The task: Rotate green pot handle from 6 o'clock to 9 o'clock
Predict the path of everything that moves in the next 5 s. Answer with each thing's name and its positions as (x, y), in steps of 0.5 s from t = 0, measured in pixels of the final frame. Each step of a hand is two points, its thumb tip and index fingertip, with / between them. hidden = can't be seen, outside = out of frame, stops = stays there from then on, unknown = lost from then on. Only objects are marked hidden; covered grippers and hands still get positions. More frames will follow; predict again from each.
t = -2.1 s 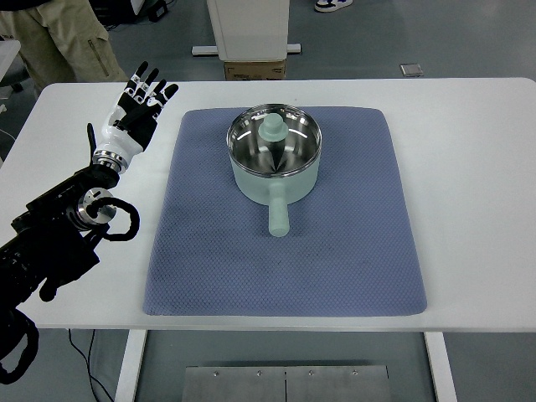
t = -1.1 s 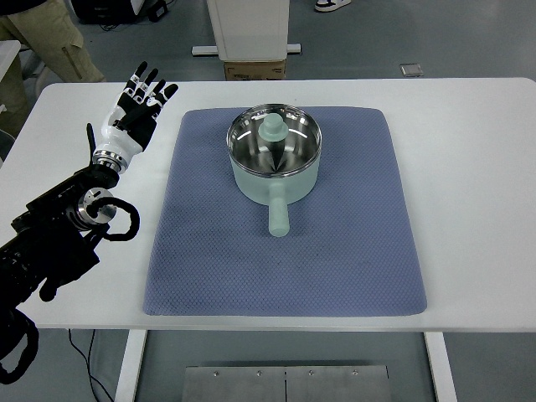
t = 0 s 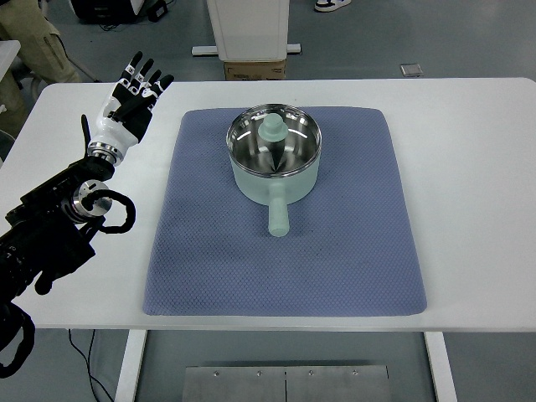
black and white robot hand: (172, 77)/(140, 53) (168, 48)/(134, 31) (164, 20)/(128, 9) (166, 8)/(132, 0) (172, 8)/(142, 0) (203, 14)/(177, 0) (240, 36)/(222, 0) (274, 58)/(267, 0) (299, 79)/(311, 0) (319, 106)/(348, 4) (336, 143)/(381, 31)

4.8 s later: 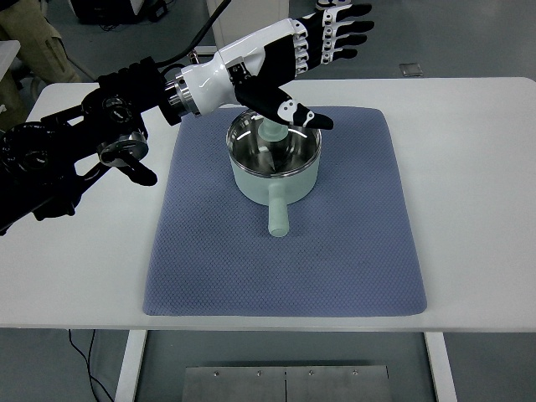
black and white robot hand: (332, 125)/(370, 8) (343, 173)/(399, 68) (351, 215)/(422, 122) (348, 239)/(428, 160) (338, 255)/(424, 192) (323, 260)/(409, 209) (307, 265)/(394, 227) (292, 265)/(379, 235) (276, 261)/(362, 240) (266, 257)/(350, 240) (250, 258)/(336, 245)

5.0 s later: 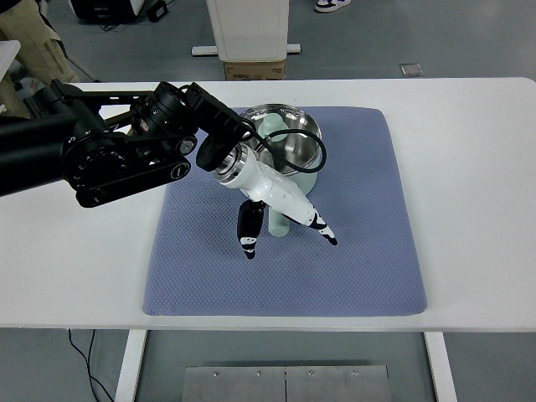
green pot with lid: (275, 159) (275, 159) (274, 159) (272, 159) (270, 159) (267, 159) (264, 158) (261, 157) (258, 156) (256, 154) (255, 153)
black and white robot hand: (250, 258)/(336, 245) (240, 259)/(326, 247) (228, 256)/(313, 243) (218, 255)/(303, 242) (208, 253)/(293, 241) (194, 251)/(279, 239) (179, 250)/(262, 238) (168, 243)/(251, 229) (154, 242)/(236, 227) (146, 232)/(225, 214) (140, 222)/(218, 202)

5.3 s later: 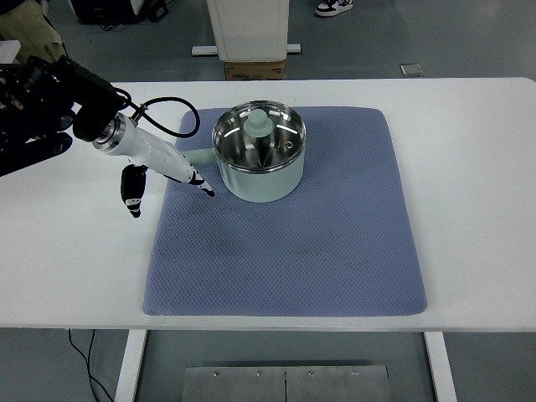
black and white robot hand: (137, 216)/(214, 195) (132, 210)/(207, 188) (129, 212)/(205, 191) (148, 241)/(226, 219) (188, 262)/(266, 232) (248, 249)/(325, 196) (290, 197)/(352, 122) (284, 113)/(310, 31) (252, 66)/(248, 0) (214, 51)/(195, 0) (196, 63)/(171, 18)

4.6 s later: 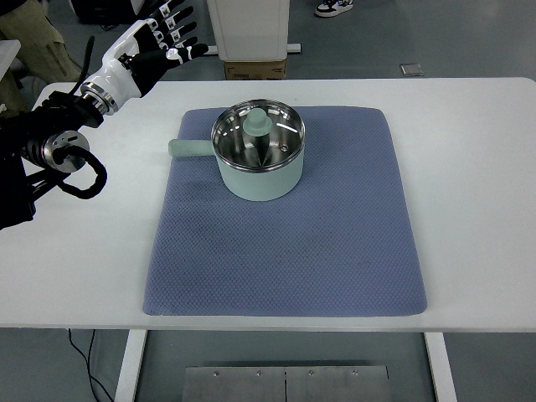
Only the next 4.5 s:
black and white robot hand: (207, 49)/(185, 0) (193, 66)/(167, 22) (185, 80)/(156, 40) (181, 96)/(151, 60) (175, 103)/(145, 69) (168, 103)/(138, 69) (164, 103)/(133, 69) (172, 99)/(141, 65) (180, 97)/(148, 62) (189, 99)/(157, 65)

